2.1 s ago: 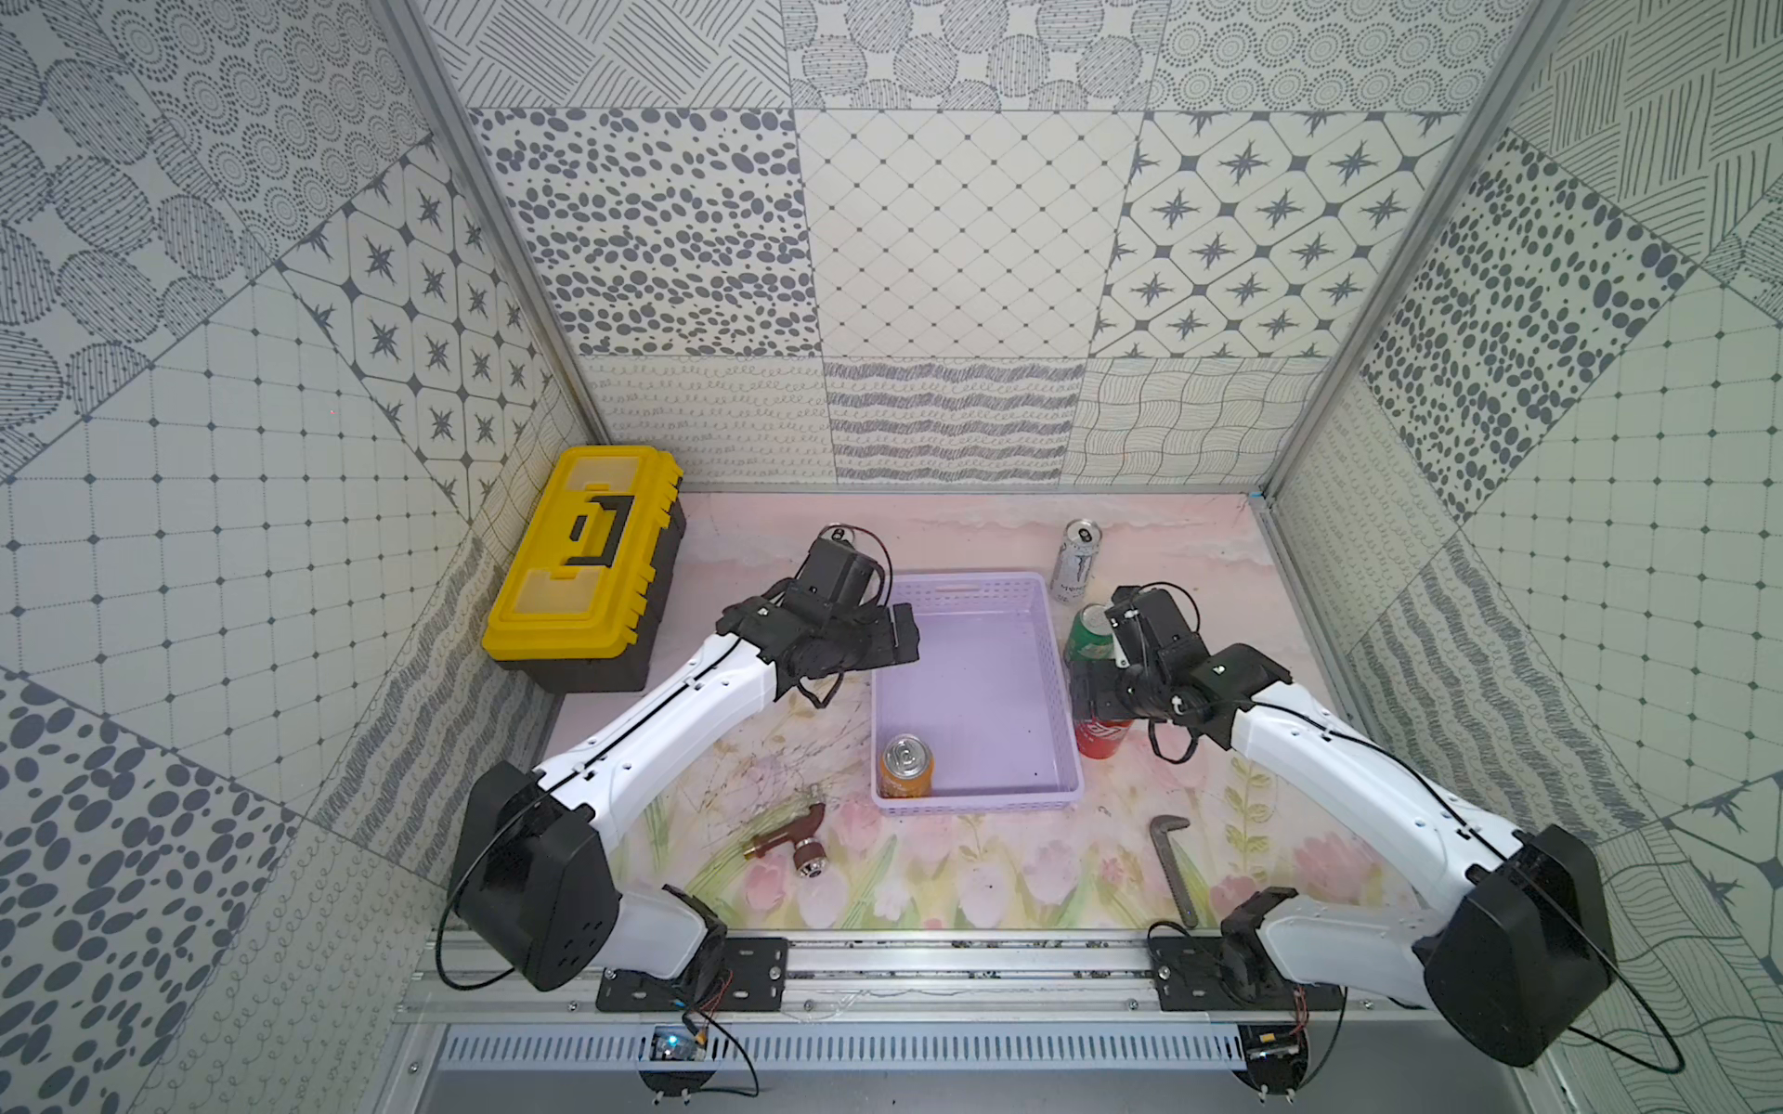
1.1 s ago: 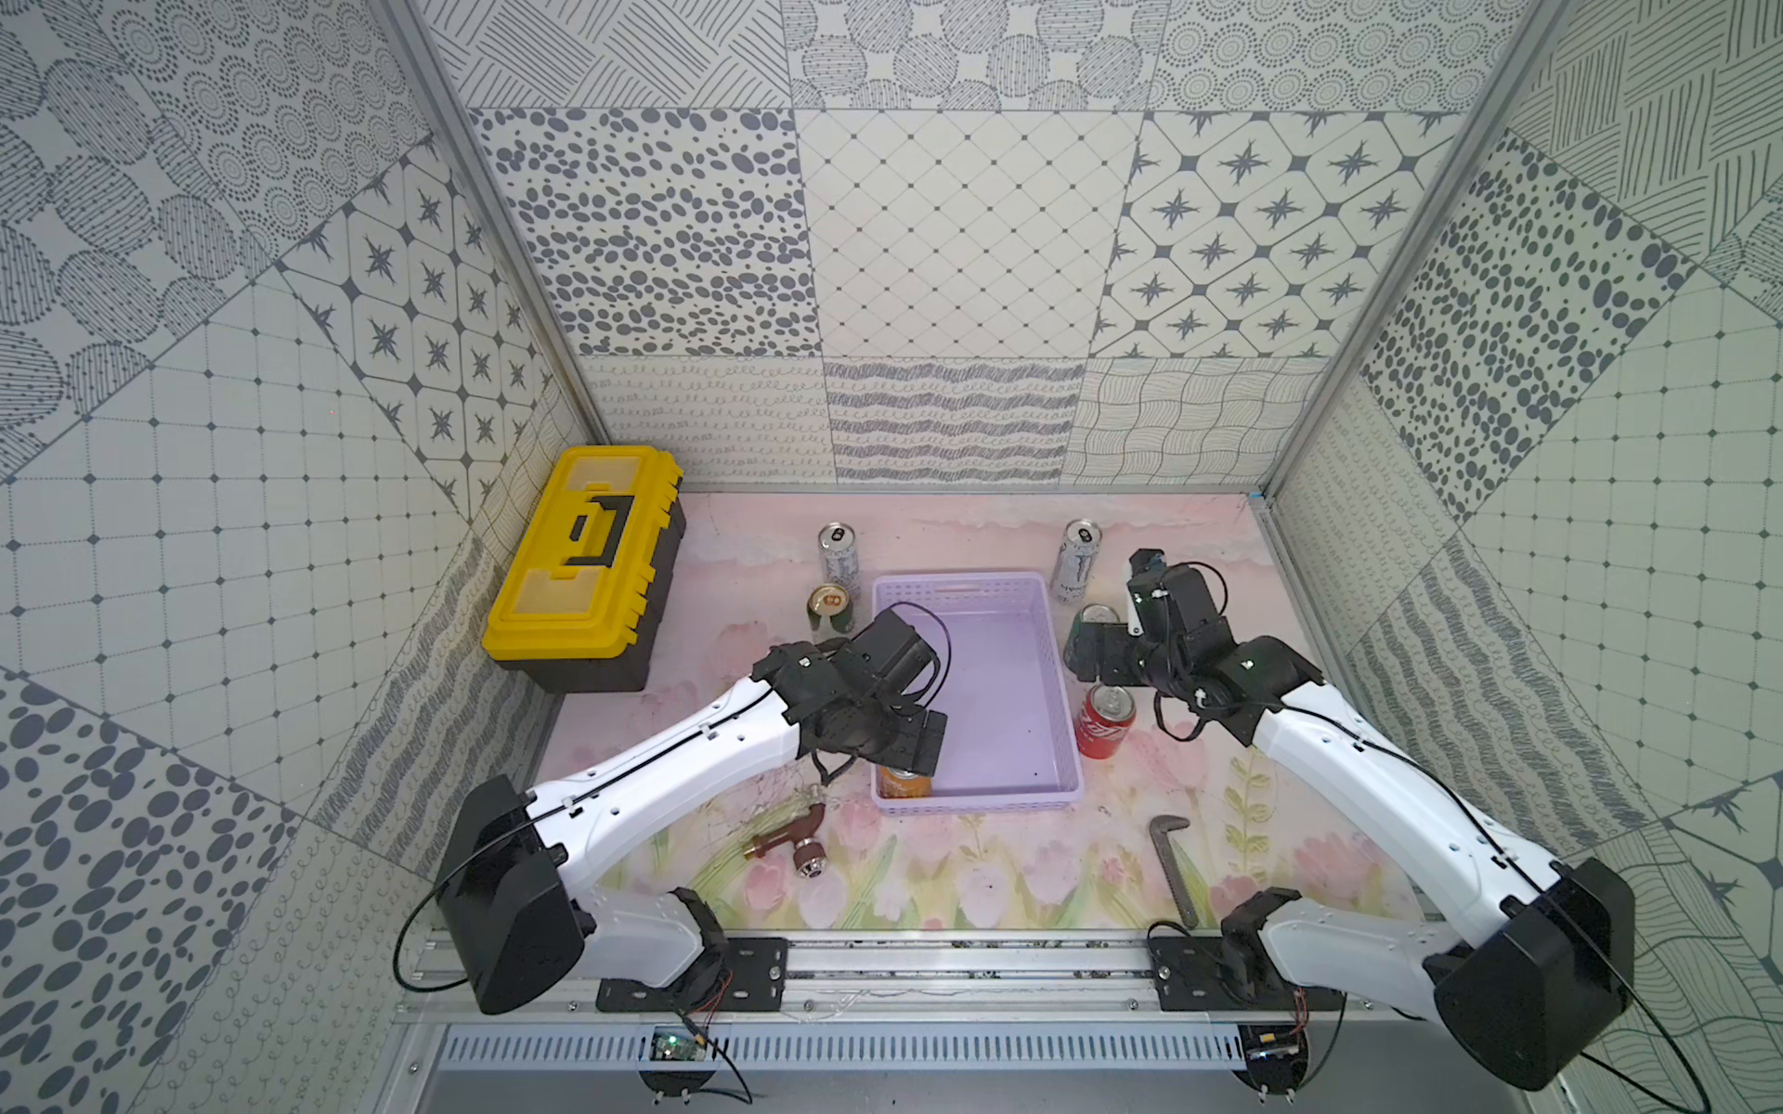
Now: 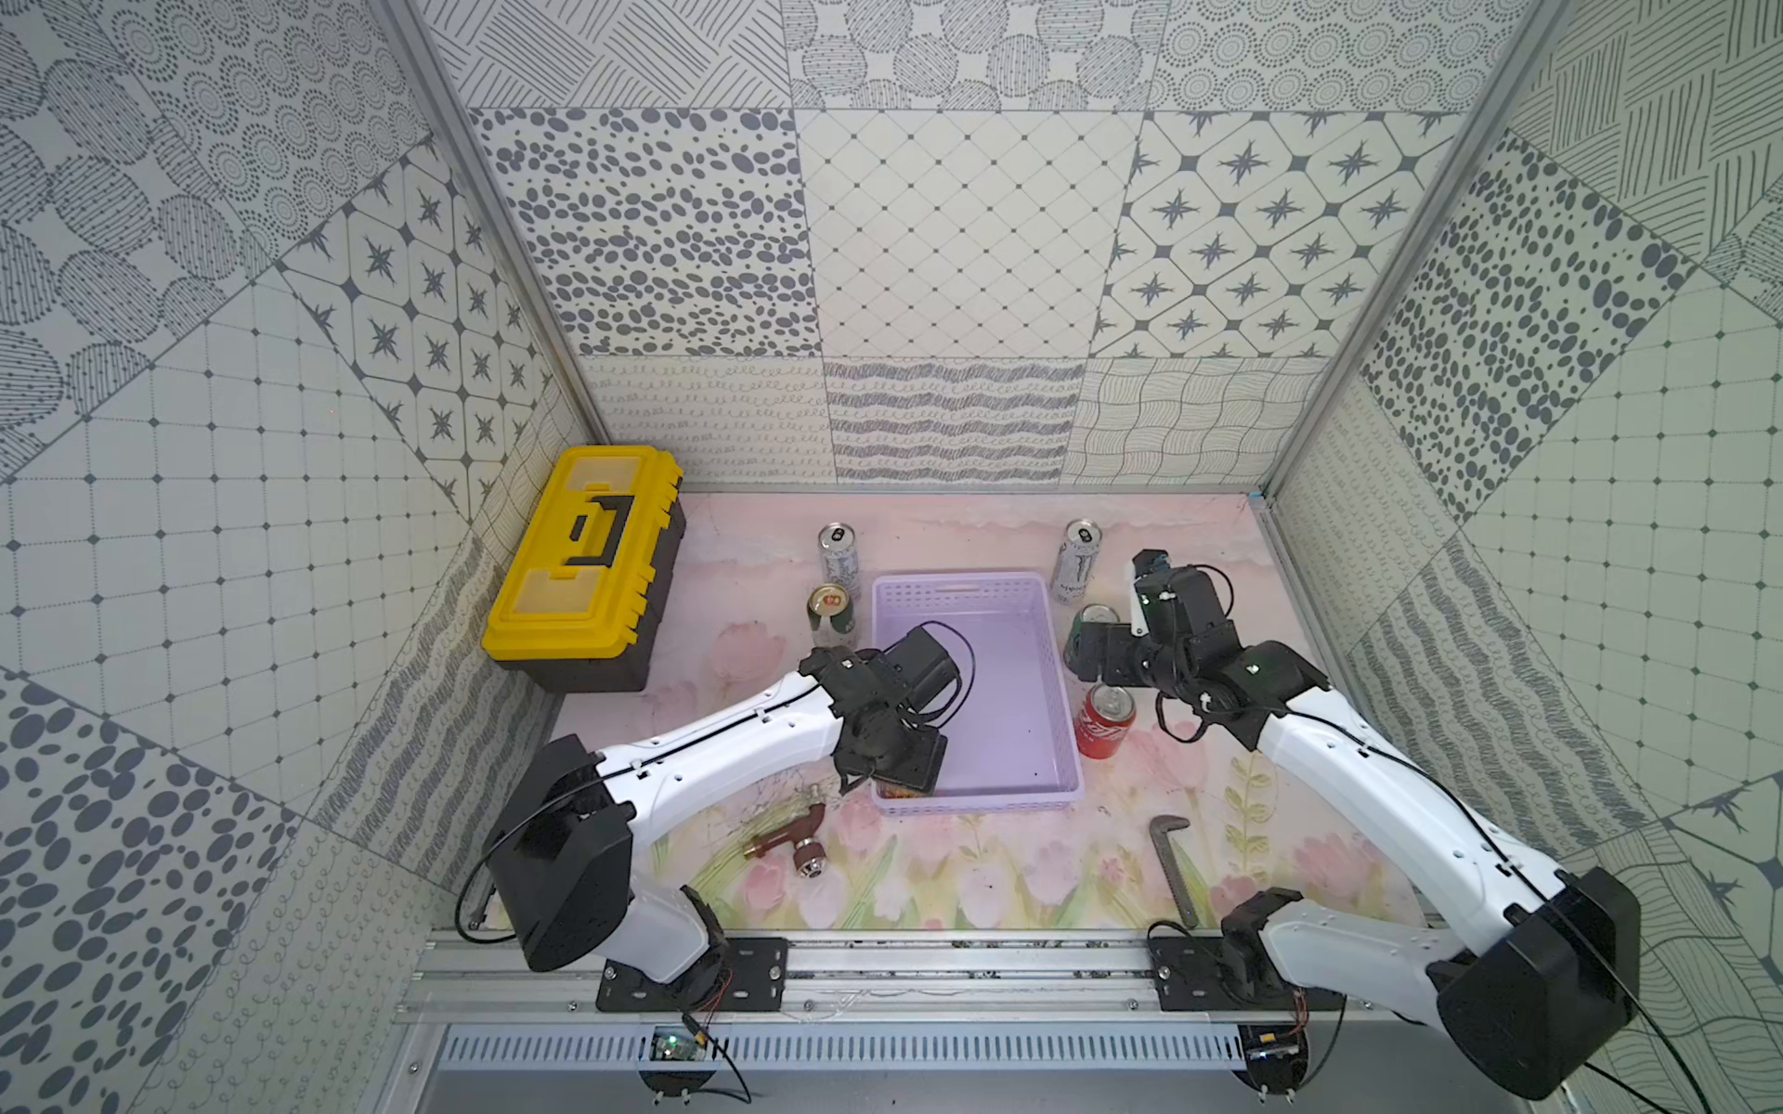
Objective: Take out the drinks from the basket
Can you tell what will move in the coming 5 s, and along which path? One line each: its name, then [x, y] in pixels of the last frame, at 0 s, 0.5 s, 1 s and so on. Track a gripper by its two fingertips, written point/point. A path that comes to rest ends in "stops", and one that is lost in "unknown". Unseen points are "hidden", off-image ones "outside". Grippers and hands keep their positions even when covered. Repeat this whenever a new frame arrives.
orange soda can: [905, 769] [876, 740] [835, 701] [811, 699] [831, 701] stops
robot's left gripper: [883, 766]/[933, 779] [894, 741]/[944, 753] [833, 668]/[888, 675] [784, 686]/[837, 684] [812, 691]/[860, 688] [814, 693]/[862, 687] [812, 696]/[864, 690] [810, 696]/[870, 688] [807, 687]/[871, 678] [793, 652]/[866, 640] [738, 619]/[813, 604]

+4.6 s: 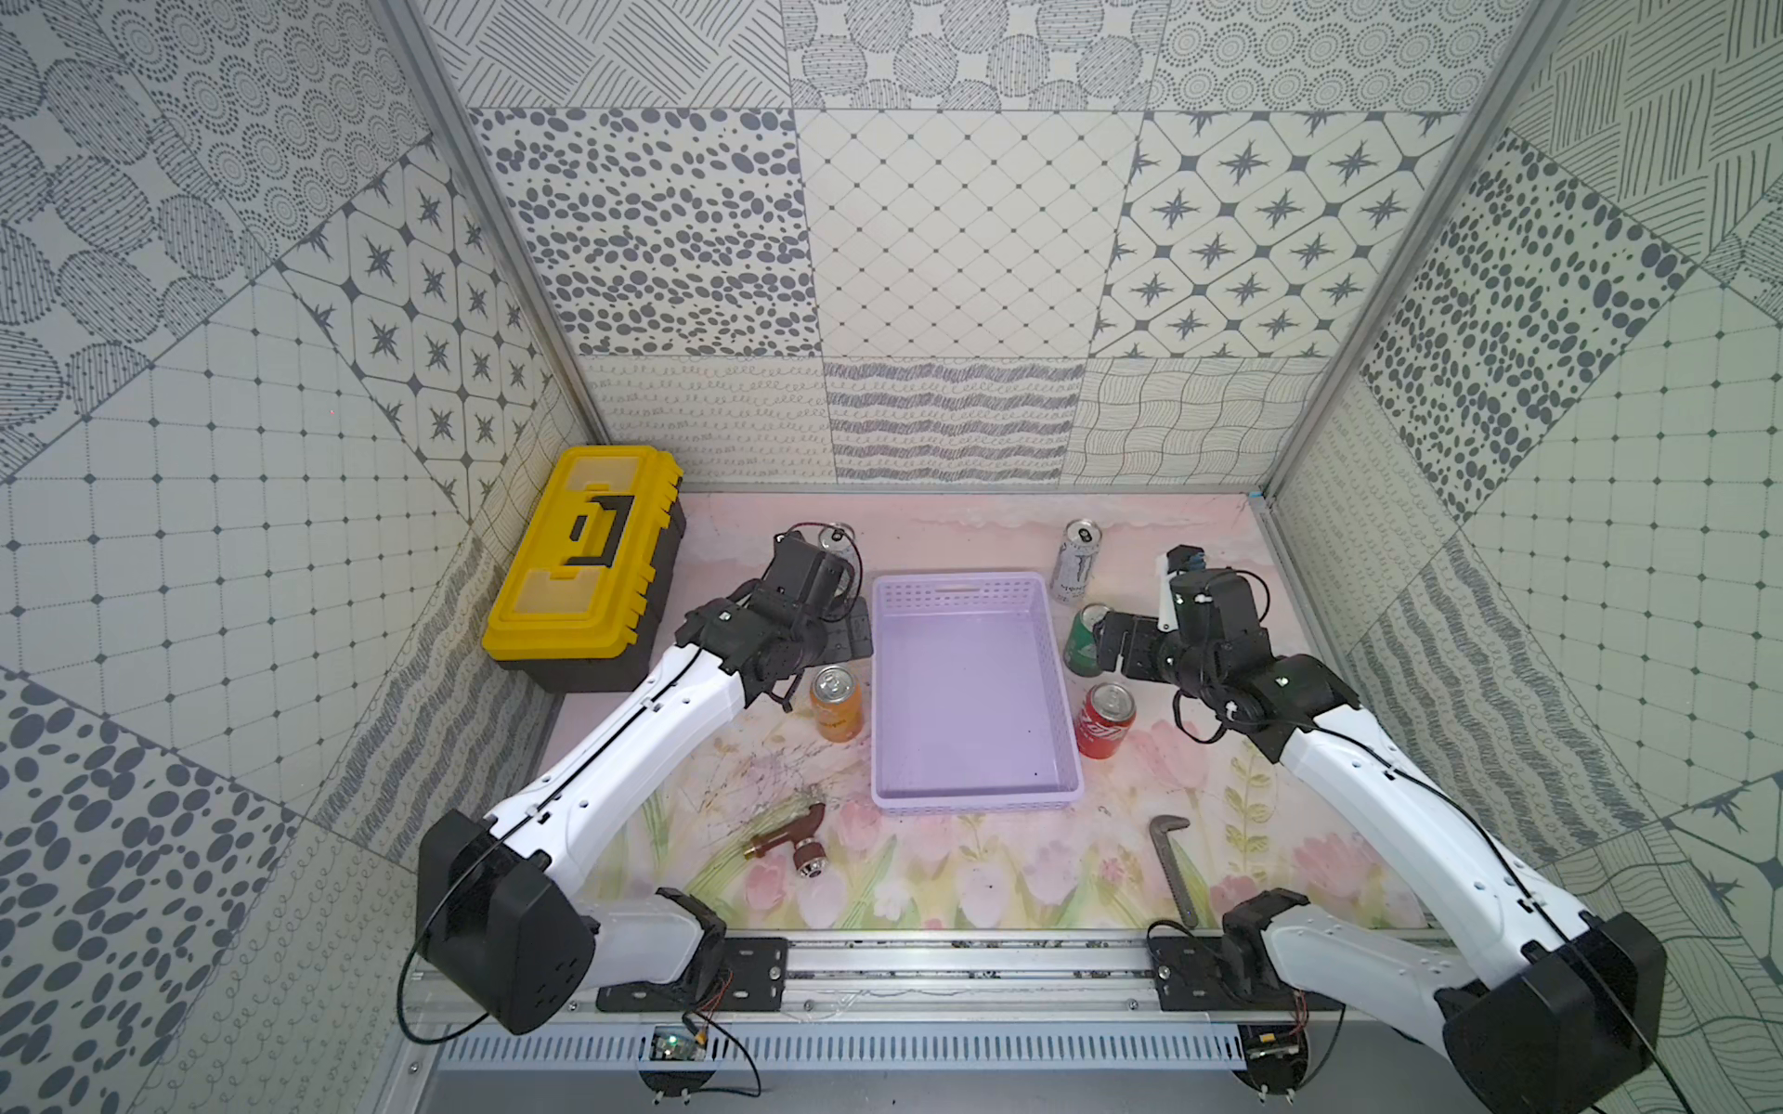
robot's left gripper: [784, 639]/[858, 626] [733, 617]/[808, 603] [707, 628]/[779, 615] [697, 643]/[767, 629] [709, 664]/[776, 656] stops
robot's right gripper: [1096, 629]/[1164, 639] [1101, 626]/[1170, 639] [1105, 624]/[1173, 638] [1109, 622]/[1177, 637] [1109, 621]/[1176, 637] [1115, 619]/[1182, 635] [1152, 616]/[1221, 641] [1167, 605]/[1235, 621] [1153, 629]/[1218, 638] stops

